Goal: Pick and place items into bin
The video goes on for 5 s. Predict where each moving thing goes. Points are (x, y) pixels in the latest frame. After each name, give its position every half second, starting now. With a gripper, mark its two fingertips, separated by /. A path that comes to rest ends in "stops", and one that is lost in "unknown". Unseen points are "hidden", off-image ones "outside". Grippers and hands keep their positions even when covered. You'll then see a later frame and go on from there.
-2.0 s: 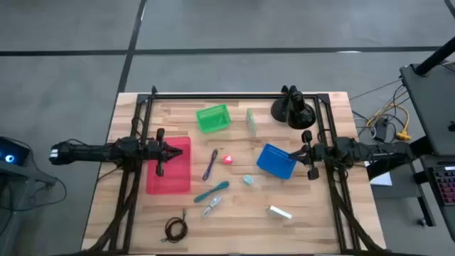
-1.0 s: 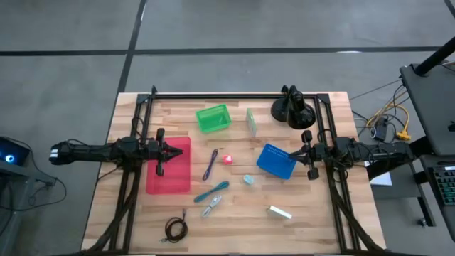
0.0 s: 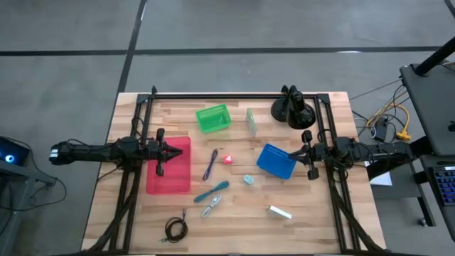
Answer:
robot's left gripper: (183, 153)/(183, 153) (183, 152)/(183, 153) (183, 153)/(183, 153) (183, 153)/(183, 153) (183, 153)/(183, 153) (183, 153)/(183, 153) (183, 153)/(183, 153) (183, 152)/(183, 153) (183, 151)/(183, 152) (181, 148)/(181, 149) (177, 143)/(177, 144)
robot's right gripper: (287, 157)/(287, 157) (287, 157)/(287, 157) (287, 157)/(287, 157) (287, 157)/(287, 157) (287, 157)/(287, 157) (287, 157)/(287, 157) (287, 157)/(287, 157) (288, 156)/(288, 156) (288, 155)/(288, 155) (290, 153)/(290, 153) (292, 131)/(292, 131)

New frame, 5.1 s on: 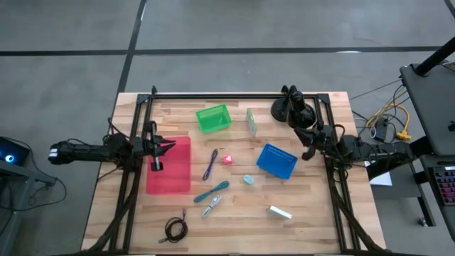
robot's right gripper: (293, 129)/(293, 129) (290, 135)/(290, 135) (283, 130)/(283, 130) (273, 130)/(273, 130) (264, 148)/(264, 146) (267, 172)/(269, 164) (276, 193)/(279, 186) (283, 214)/(286, 207) (285, 220)/(288, 213) (285, 223)/(288, 211) (281, 222)/(285, 209)

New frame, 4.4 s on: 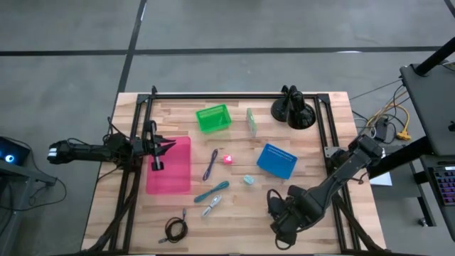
robot's right gripper: (285, 222)/(288, 212) (281, 222)/(285, 209) (283, 218)/(287, 207) (283, 218)/(287, 207) (284, 216)/(286, 210) (284, 214)/(285, 212) (273, 205)/(273, 204) (267, 186)/(267, 185) (266, 186)/(267, 185) (264, 180)/(264, 178) (264, 175)/(264, 173)

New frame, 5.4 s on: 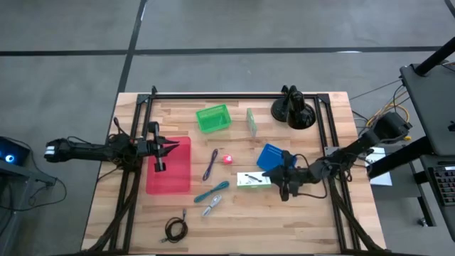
white and green box: (254, 180) (244, 163) (238, 151) (238, 152) (237, 152) (237, 153) (236, 152) (236, 152) (236, 151) (236, 152) (235, 147)
robot's left gripper: (181, 144)/(181, 145) (184, 146)/(184, 147) (187, 150)/(187, 159) (205, 149)/(205, 160) (220, 148)/(219, 159) (225, 148)/(225, 159) (228, 147)/(229, 158) (229, 146)/(230, 157) (230, 146)/(230, 155) (230, 150)/(230, 151) (229, 145)/(229, 146)
robot's right gripper: (261, 177)/(261, 176) (251, 161)/(252, 159) (246, 150)/(246, 149) (246, 153)/(246, 151) (245, 153)/(245, 152) (245, 150)/(245, 149) (245, 150)/(245, 149) (245, 150)/(245, 149) (245, 150)/(245, 149) (245, 150)/(245, 149) (246, 143)/(248, 137)

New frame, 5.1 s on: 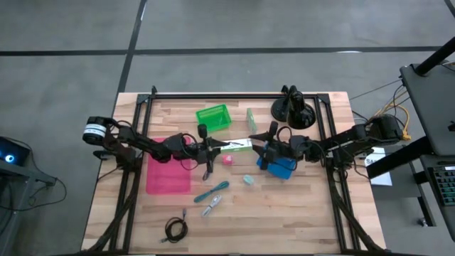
white and green box: (235, 146) (232, 137) (227, 129) (221, 122) (215, 115) (215, 116) (214, 116) (214, 116) (213, 116) (213, 116) (209, 117)
robot's left gripper: (229, 144)/(229, 146) (225, 135)/(226, 137) (217, 128)/(217, 130) (210, 125)/(210, 126) (210, 117)/(210, 118) (208, 116)/(208, 117) (213, 115)/(212, 116) (212, 115)/(212, 116) (211, 113)/(210, 116) stops
robot's right gripper: (246, 143)/(248, 137) (248, 140)/(249, 134) (251, 133)/(253, 128) stops

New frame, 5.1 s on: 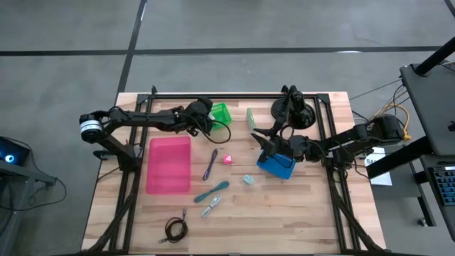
robot's left gripper: (211, 110)/(208, 115) (207, 104)/(204, 112) (202, 100)/(199, 107) (204, 99)/(201, 107) (204, 99)/(203, 108) (205, 98)/(203, 106) (205, 97)/(203, 105) stops
robot's right gripper: (251, 133)/(252, 129) (251, 133)/(252, 129) (251, 132)/(252, 130) (251, 132)/(252, 130) (249, 135)/(251, 131) (245, 132)/(251, 123) (252, 125)/(261, 118) (249, 128)/(258, 122) (250, 129)/(258, 123) stops

